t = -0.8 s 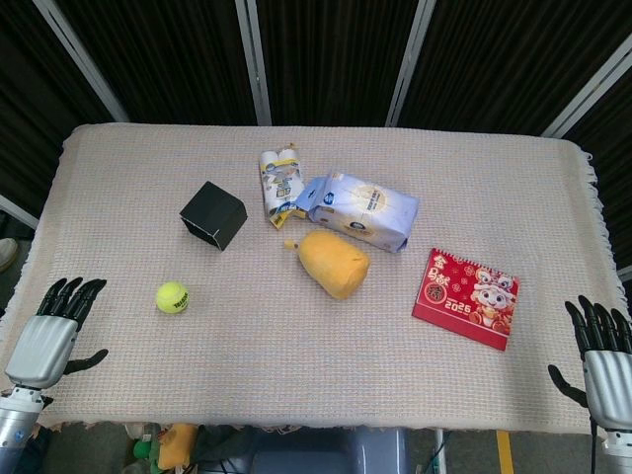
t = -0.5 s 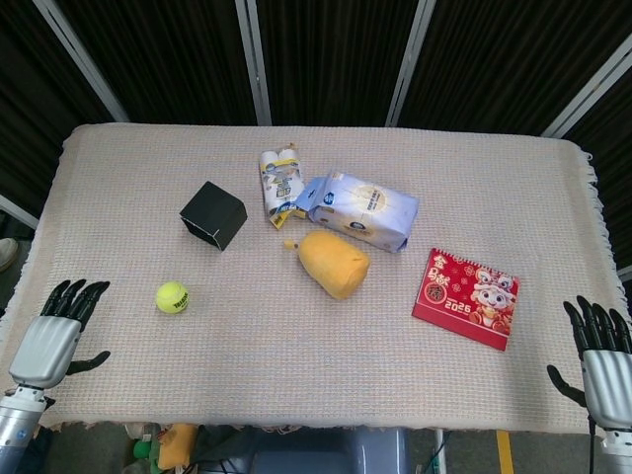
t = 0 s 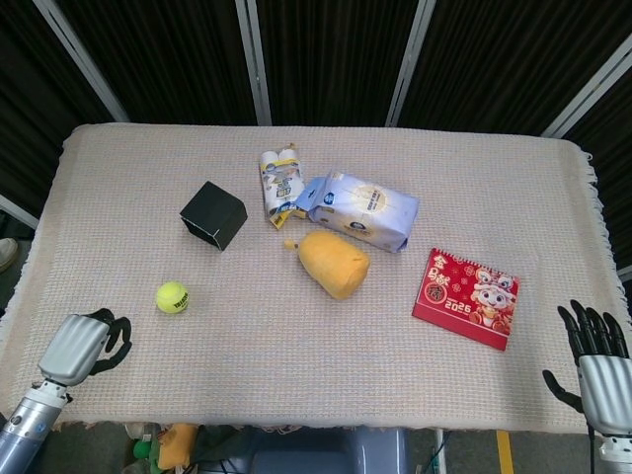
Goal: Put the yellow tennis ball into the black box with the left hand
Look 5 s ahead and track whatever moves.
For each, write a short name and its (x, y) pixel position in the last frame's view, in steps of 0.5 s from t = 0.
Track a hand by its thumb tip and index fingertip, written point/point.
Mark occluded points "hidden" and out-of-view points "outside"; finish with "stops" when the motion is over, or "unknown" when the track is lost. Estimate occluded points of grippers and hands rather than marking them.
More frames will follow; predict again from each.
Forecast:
yellow tennis ball: (172, 297) (172, 297) (172, 297) (172, 297) (172, 297) (177, 291) (184, 278) (196, 257) (204, 239) (200, 233) (203, 226)
left robot hand: (130, 344)/(127, 336) (138, 352)/(136, 345) (147, 353)/(145, 347) (154, 346)/(152, 340) (161, 341)/(159, 335) (164, 331)/(163, 325) (170, 319)/(169, 313) (175, 306)/(181, 288) (180, 292)/(193, 265) (188, 277)/(200, 246) (192, 270)/(204, 233)
right robot hand: (545, 371)/(560, 307) (543, 366)/(557, 302) (542, 363)/(555, 299) (542, 363)/(555, 299) (543, 362)/(558, 298) (542, 363)/(556, 299) stops

